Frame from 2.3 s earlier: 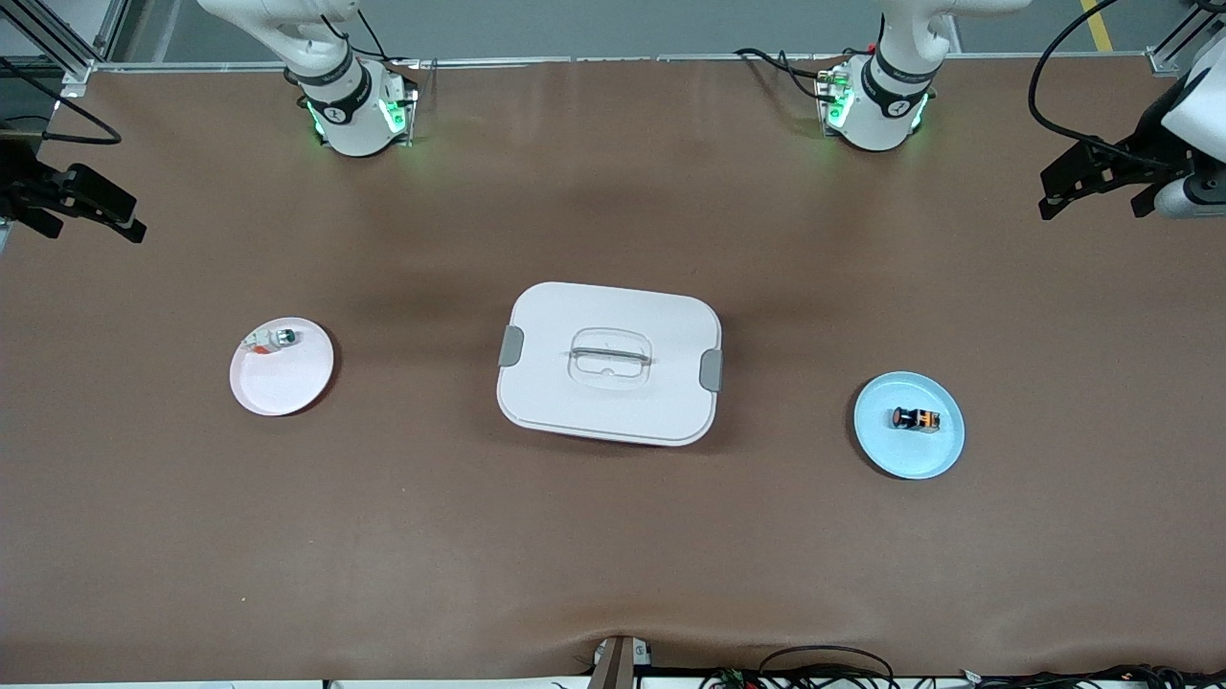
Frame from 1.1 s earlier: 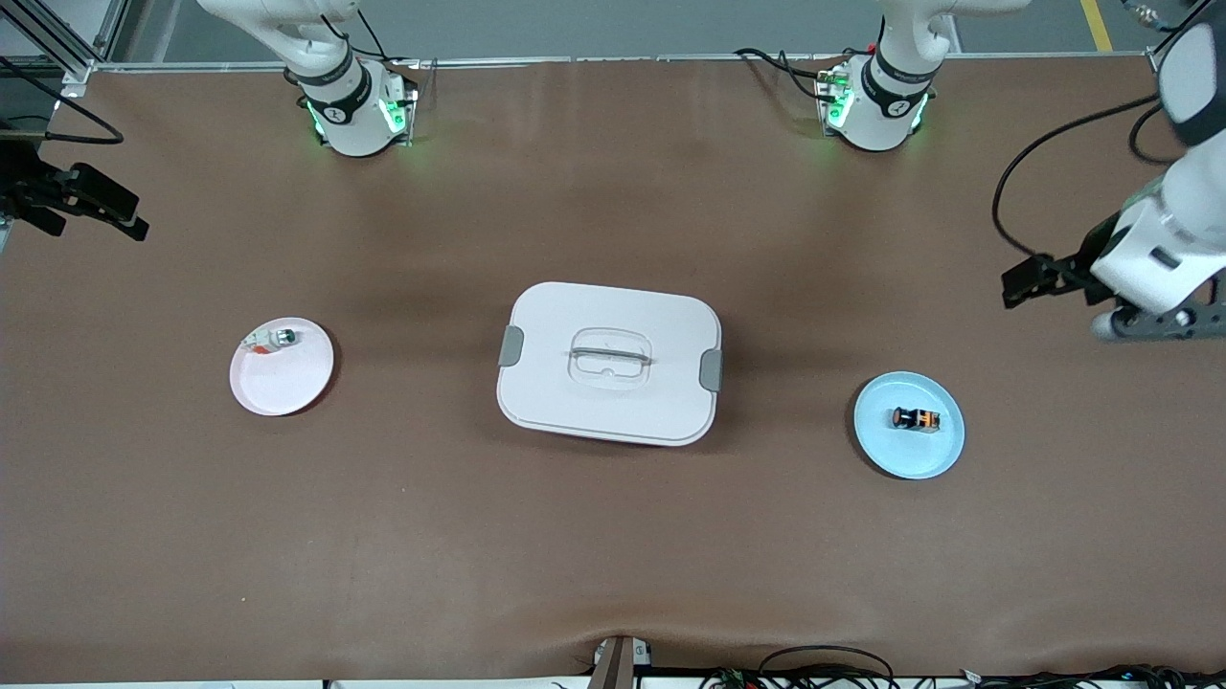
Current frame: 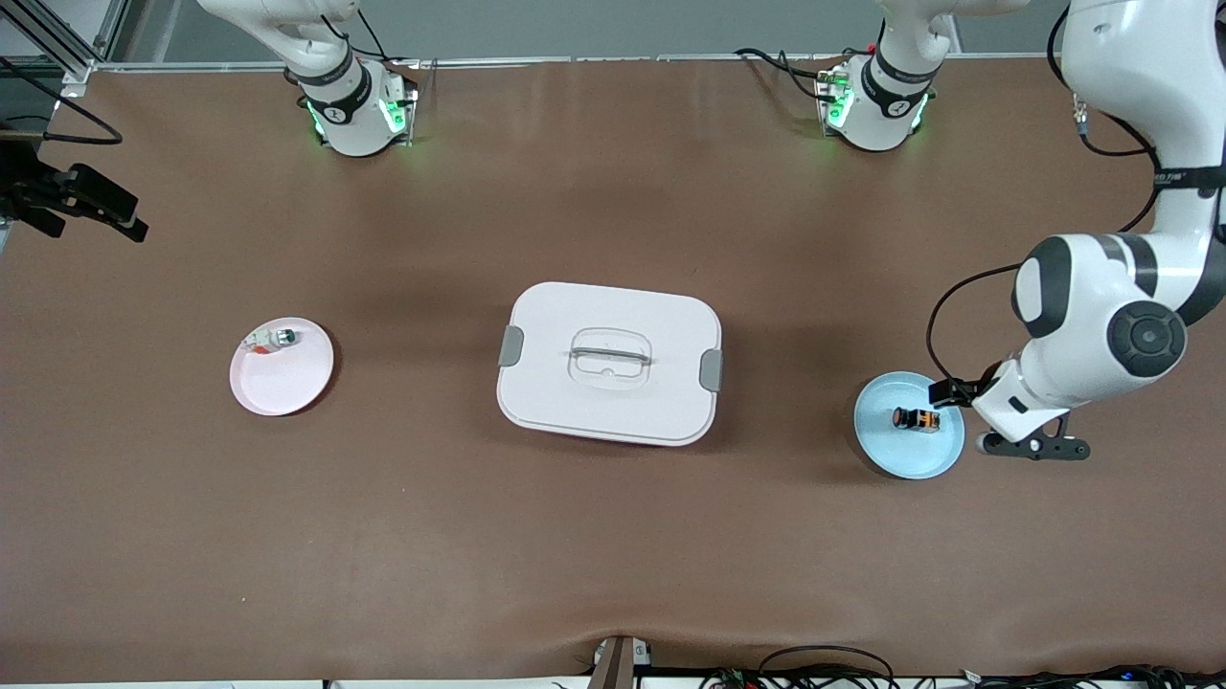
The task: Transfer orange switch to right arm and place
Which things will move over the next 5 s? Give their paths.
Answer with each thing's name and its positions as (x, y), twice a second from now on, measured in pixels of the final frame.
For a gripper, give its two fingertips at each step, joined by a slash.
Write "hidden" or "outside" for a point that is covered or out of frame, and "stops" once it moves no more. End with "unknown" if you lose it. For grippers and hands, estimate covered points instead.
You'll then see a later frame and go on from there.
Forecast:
robot's left gripper: (939, 404)/(999, 407) (915, 414)/(970, 419) (903, 413)/(956, 418) (892, 411)/(944, 417) (889, 416)/(941, 422) (891, 420)/(932, 424) (896, 426)/(935, 430) (901, 417)/(942, 422) (892, 365)/(937, 369) (853, 339)/(899, 338) (786, 320)/(829, 311)

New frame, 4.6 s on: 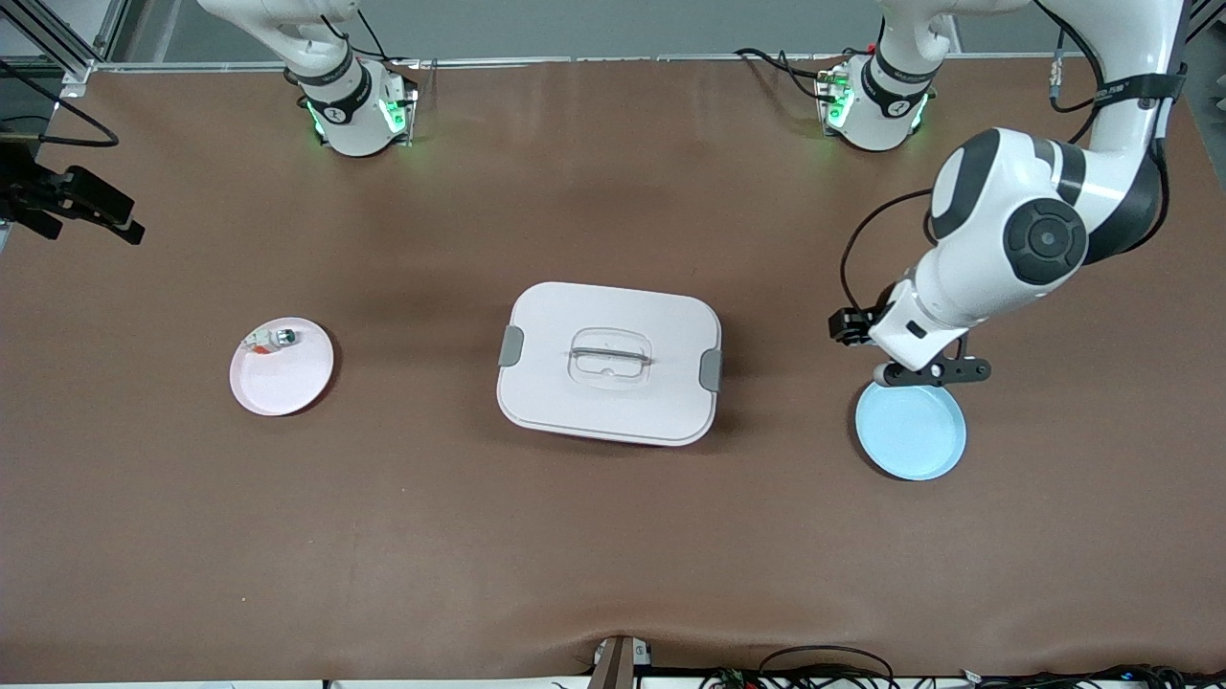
orange and black switch: hidden hidden hidden hidden (582, 310) (541, 289) (524, 279) (518, 279) stops
robot's left gripper: (840, 336)/(885, 333) (772, 316)/(815, 305) (691, 312)/(728, 288) (615, 321)/(644, 288) (572, 329)/(589, 287) (524, 316)/(534, 270) (516, 305)/(519, 258) (509, 299)/(511, 251) (504, 307)/(506, 260) stops
robot's right gripper: (62, 233)/(138, 237) (59, 235)/(135, 240) (88, 261)/(160, 266) (113, 282)/(180, 287) (154, 285)/(213, 289) (206, 298)/(255, 300) (314, 301)/(351, 285) (374, 286)/(402, 267) (419, 266)/(450, 254) (456, 262)/(489, 255) (477, 262)/(511, 257)

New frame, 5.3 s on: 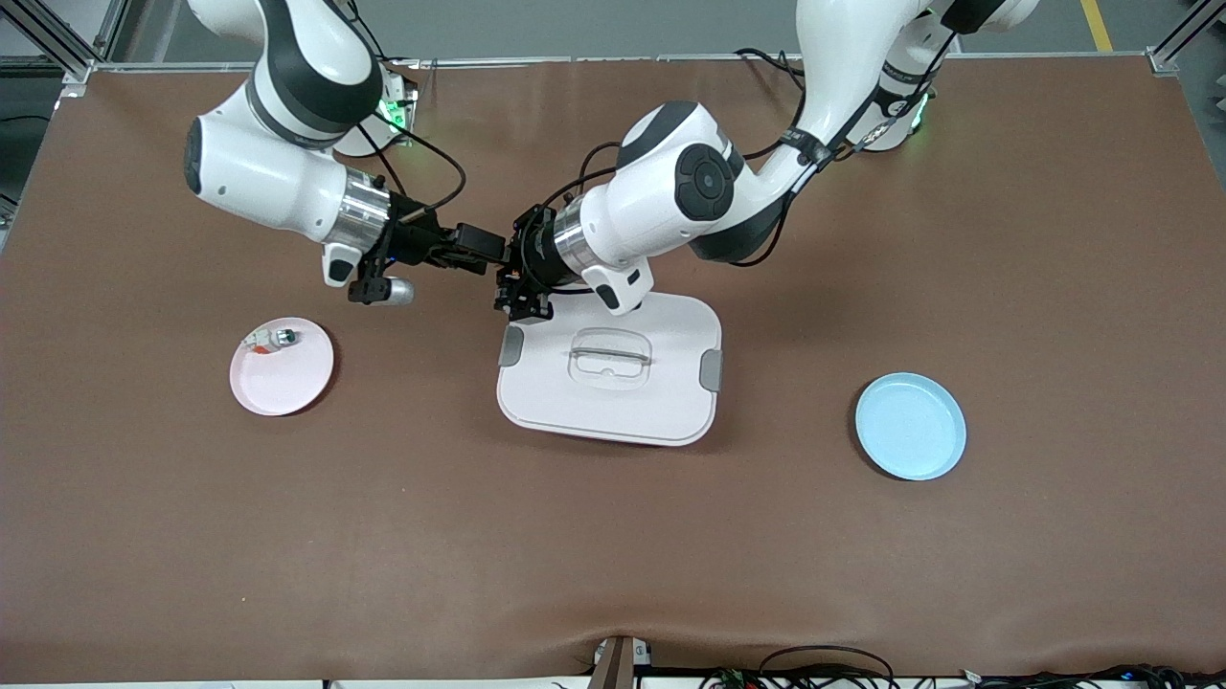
orange and black switch: (508, 276) (506, 276) (505, 276) (504, 276) (504, 276) (504, 276) (503, 278) (502, 281) (499, 290) (463, 305) (389, 313)
robot's left gripper: (499, 305)/(501, 258) (498, 304)/(500, 257) (497, 303)/(499, 256) (497, 302)/(499, 256) (497, 302)/(499, 256) (495, 303)/(498, 256) (495, 303)/(497, 256) (507, 323)/(508, 260) (553, 346)/(559, 284) (611, 376)/(624, 316) (693, 373)/(717, 315)
robot's right gripper: (487, 267)/(522, 263) (498, 270)/(535, 265) (496, 270)/(532, 263) (494, 270)/(530, 262) (499, 272)/(530, 261) (511, 269)/(527, 263) (511, 269)/(527, 263) (509, 276)/(526, 270) (504, 281)/(522, 271) (466, 299)/(485, 286) (384, 312)/(402, 293)

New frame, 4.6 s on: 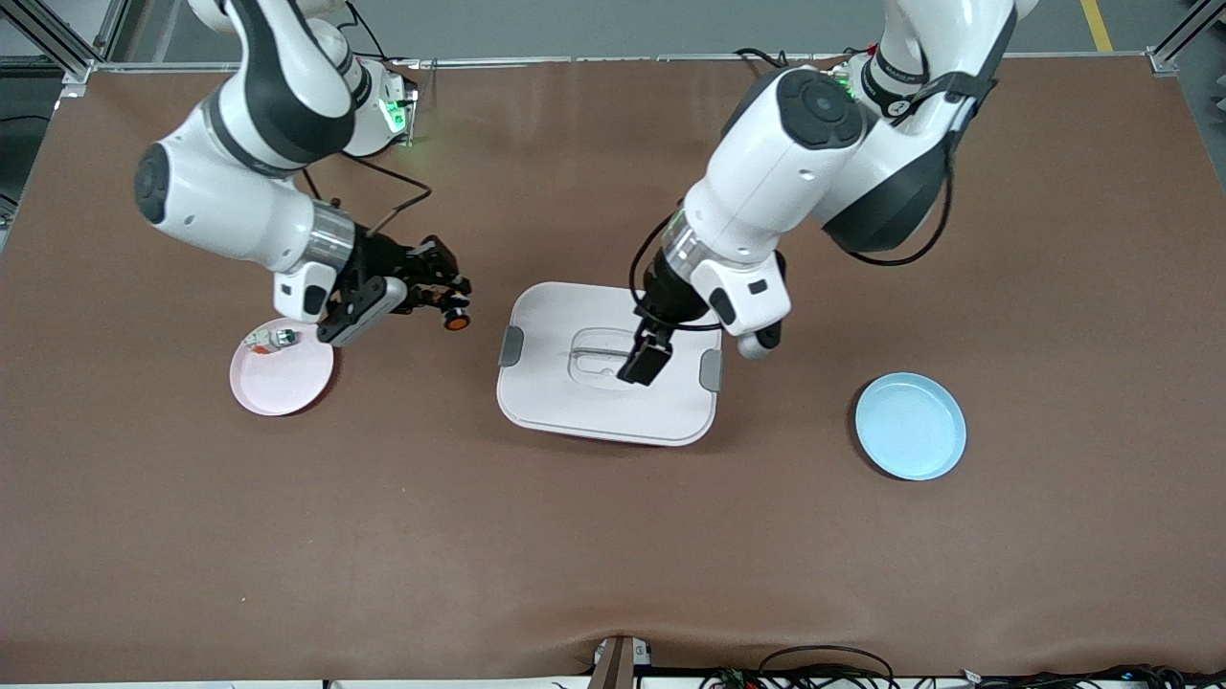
orange and black switch: (454, 308) (373, 314) (302, 312) (283, 318) (265, 325) (259, 334) (255, 347) (264, 355) (273, 362) (282, 363) (289, 363)
robot's left gripper: (624, 376)/(638, 317) (722, 374)/(750, 317) (887, 388)/(934, 339) (994, 343)/(1058, 304) (1049, 310)/(1125, 281) (1080, 264)/(1161, 247) (1078, 251)/(1161, 240) (1081, 231)/(1165, 220) (1076, 227)/(1160, 217) stops
robot's right gripper: (450, 302)/(469, 288) (365, 313)/(383, 294) (288, 320)/(302, 296) (262, 327)/(273, 302) (248, 339)/(257, 314) (241, 349)/(251, 326) (238, 362)/(248, 341) (246, 373)/(255, 352) (257, 377)/(265, 356) (269, 376)/(276, 356) (278, 374)/(285, 354)

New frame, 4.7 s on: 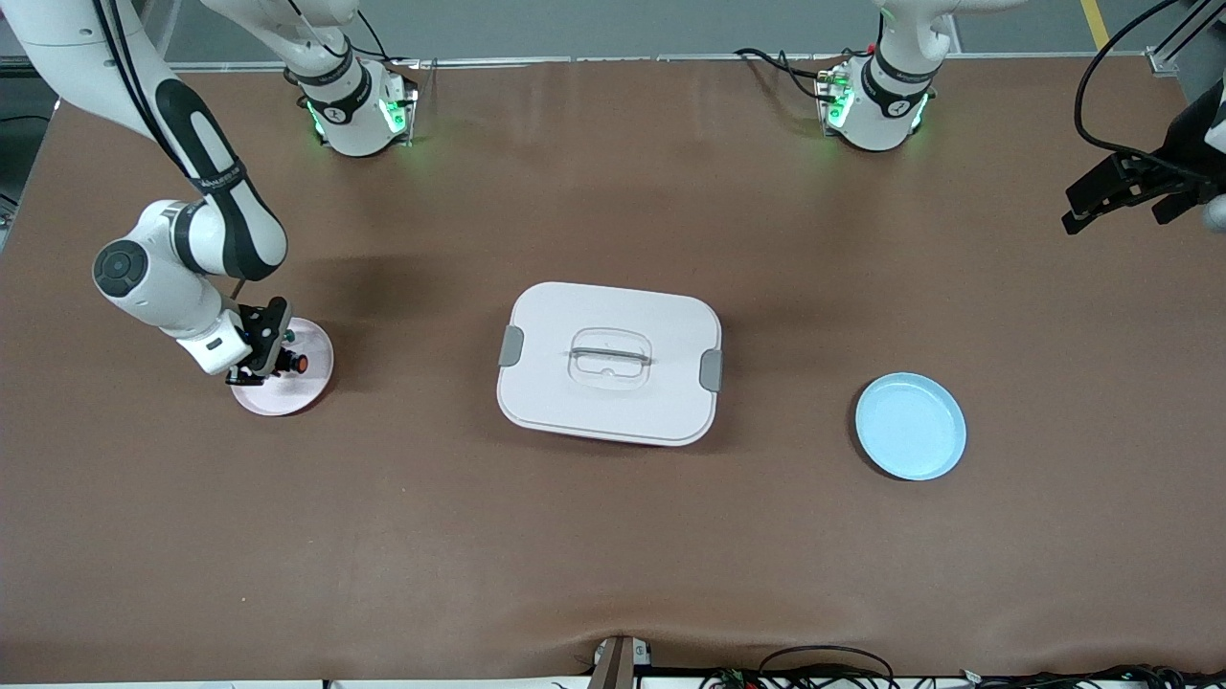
robot's right gripper: (273, 374)/(280, 354) (283, 376)/(289, 356) (286, 379)/(293, 359) (285, 382)/(292, 360) (266, 400)/(280, 352) (257, 388)/(277, 340) (218, 375)/(245, 324) (189, 369)/(224, 320) (169, 342)/(219, 304) (154, 319)/(216, 295) (130, 293)/(197, 281)

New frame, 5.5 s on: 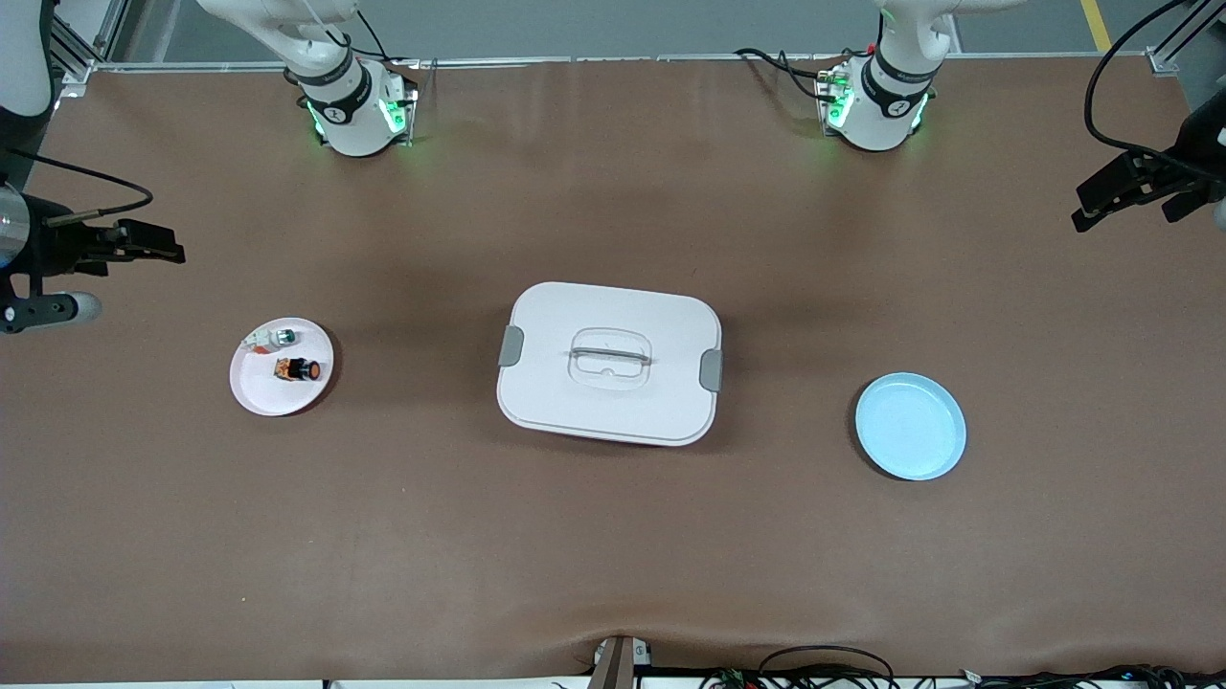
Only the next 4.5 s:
robot's right gripper: (110, 267)/(180, 255) (105, 268)/(177, 257) (115, 271)/(187, 264) (121, 272)/(193, 270) (97, 271)/(172, 271) (94, 263)/(170, 262) (87, 249)/(163, 257) (71, 246)/(150, 253) (64, 250)/(145, 252) (63, 231)/(145, 233)

